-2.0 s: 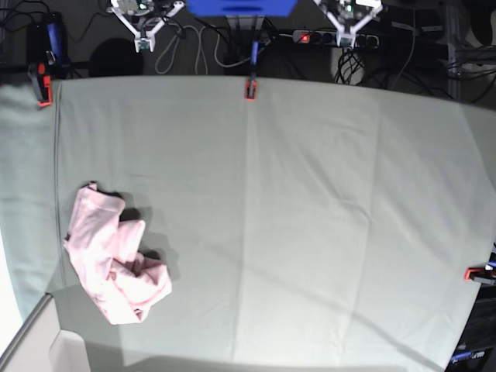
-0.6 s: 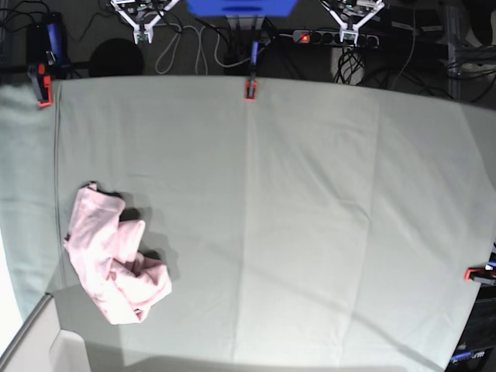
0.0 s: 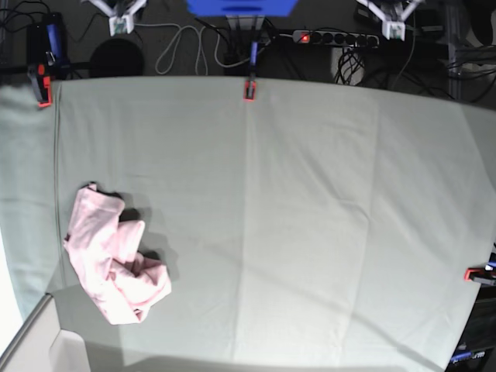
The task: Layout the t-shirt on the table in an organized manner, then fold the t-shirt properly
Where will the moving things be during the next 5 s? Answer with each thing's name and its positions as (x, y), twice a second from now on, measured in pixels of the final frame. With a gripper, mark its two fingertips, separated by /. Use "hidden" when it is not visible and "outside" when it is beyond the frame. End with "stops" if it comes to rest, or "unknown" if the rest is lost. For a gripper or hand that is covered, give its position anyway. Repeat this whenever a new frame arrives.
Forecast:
pink t-shirt: (115, 257) (115, 257) (115, 257) (115, 258) (116, 259) (164, 224) (211, 191) (213, 189) (213, 189) (236, 193) (274, 197)
robot's left gripper: (372, 19)/(372, 19) (388, 75)/(387, 75) (389, 114)/(363, 114) (399, 116)/(372, 117) (398, 116)/(372, 117) (399, 122)/(372, 123) (403, 128)/(368, 130) (337, 199)/(301, 202) (293, 224)/(261, 230) (263, 220)/(262, 220) (390, 221)/(389, 222)
robot's right gripper: (135, 18)/(134, 18) (121, 105)/(120, 105) (116, 226)/(88, 222) (110, 228)/(85, 222) (110, 221)/(109, 221) (266, 146)/(265, 148) (284, 109)/(269, 122) (195, 157)/(173, 166) (171, 148)/(150, 156) (152, 145)/(131, 152) (142, 172)/(121, 178)

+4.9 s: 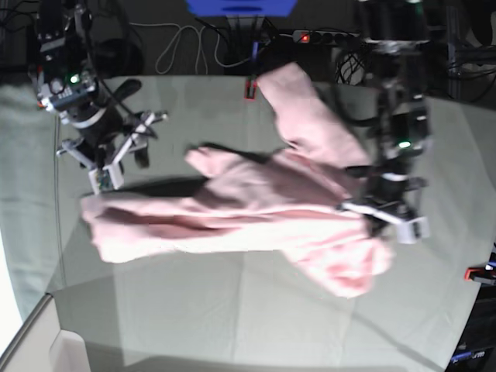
pink t-shirt: (267, 198) (299, 189) (325, 181) (325, 181) (325, 181) (325, 181) (325, 181) (308, 196) (291, 221) (288, 231) (288, 231)
robot's left gripper: (369, 232)/(367, 233) (447, 170)/(445, 171) (449, 154)/(436, 164) (453, 167)/(435, 179) (472, 155)/(455, 171) (487, 131)/(473, 148) (486, 127)/(472, 144) (485, 121)/(471, 138) (488, 114)/(473, 131) (445, 113)/(417, 137) (356, 162)/(320, 183)
robot's right gripper: (144, 163)/(122, 169) (155, 182)/(124, 187) (189, 201)/(159, 211) (191, 212)/(165, 220) (198, 245)/(198, 246) (198, 240)/(173, 251) (209, 233)/(182, 244) (197, 282)/(196, 283) outside (116, 340)/(91, 332) (102, 289)/(72, 287)

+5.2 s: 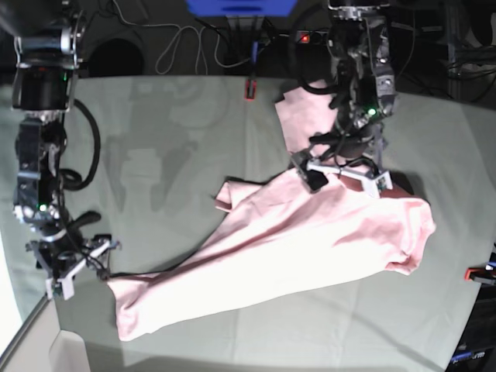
pink t-shirt: (288, 231) (288, 231) (292, 226) (335, 208) (341, 195) (338, 194) (336, 193) (330, 196) (316, 210) (293, 276) (278, 330)
robot's left gripper: (347, 166)/(311, 186) (334, 161)/(313, 173) (373, 147)/(373, 148) outside outside outside outside outside outside outside outside
robot's right gripper: (103, 275)/(74, 274) (88, 270)/(59, 266) (89, 260)/(60, 256) (149, 225)/(119, 229) (181, 183)/(153, 189) (168, 214)/(140, 218) (170, 204)/(149, 208) (147, 240)/(146, 241) (105, 262)/(104, 263) outside outside

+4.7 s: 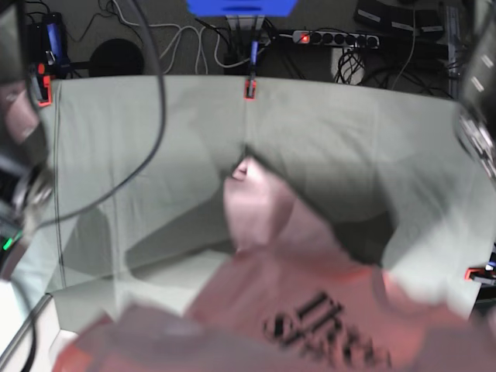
pink t-shirt: (288, 325) (270, 333) (261, 295) (260, 226) (257, 218) (256, 217) (256, 217) (256, 218) (262, 222) (276, 230) (277, 228)
robot's left gripper: outside outside (489, 232)/(489, 232) (466, 142)/(466, 143) (460, 113)/(459, 127) (459, 175)/(459, 189) (430, 182)/(424, 213) (373, 150)/(370, 158) (405, 162)/(405, 162) (416, 254)/(416, 254) (424, 290)/(424, 290)
robot's right gripper: outside outside (43, 262)/(41, 263) (70, 158)/(68, 159) (38, 142)/(22, 145) (51, 128)/(33, 127) (32, 174)/(14, 173) (75, 189)/(61, 191) (107, 179)/(104, 179) (249, 114)/(246, 117) (158, 195)/(154, 197)

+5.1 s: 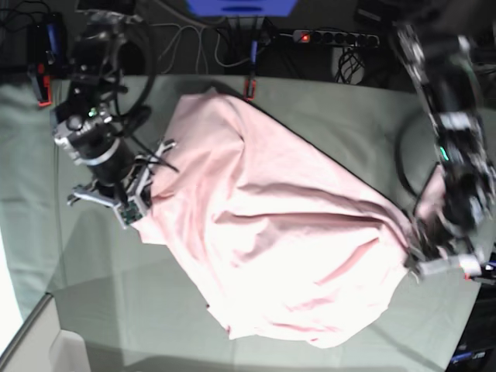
pink t-shirt: (277, 226) (280, 226) (281, 225) (282, 222) (282, 221) (279, 218) (270, 229) (272, 254) (298, 250) (318, 225) (325, 215)
robot's left gripper: (405, 264)/(405, 264) (350, 161)/(339, 186) (315, 159)/(307, 181) (320, 155)/(320, 155) (320, 144)/(320, 144) (325, 143)/(325, 143) (370, 254)/(370, 255) outside (454, 265)/(454, 266) (484, 208)/(484, 208) (461, 180)/(469, 211)
robot's right gripper: (147, 203)/(143, 205) (152, 208)/(132, 220) (154, 217)/(134, 230) (179, 253)/(161, 264) (221, 267)/(202, 277) (204, 252)/(198, 254) (128, 282)/(128, 282) (157, 216)/(156, 217) (281, 169)/(276, 176) (229, 230)/(204, 252) (210, 241)/(187, 253)

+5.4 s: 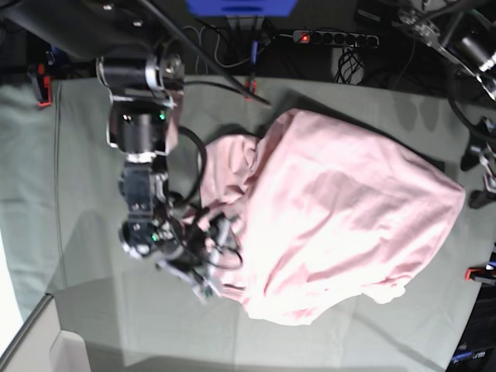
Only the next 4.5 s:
pink t-shirt: (325, 215) (325, 219) (324, 223) (239, 217) (193, 207) (191, 206) (191, 206) (191, 206) (191, 206) (181, 213)
robot's left gripper: (467, 168)/(473, 201) (463, 142)/(467, 174) (467, 138)/(473, 167) (453, 165)/(460, 194) (363, 191)/(359, 221) (330, 163)/(313, 196) (391, 145)/(382, 178) (400, 144)/(393, 177) (400, 143)/(393, 176) (399, 154)/(393, 188)
robot's right gripper: (234, 245)/(211, 257) (250, 220)/(228, 231) (221, 265)/(220, 265) (63, 232)/(62, 232) (32, 170)/(28, 170) (71, 216)/(44, 219) (102, 248)/(81, 251) (130, 236)/(110, 237) (112, 240)/(111, 240) outside

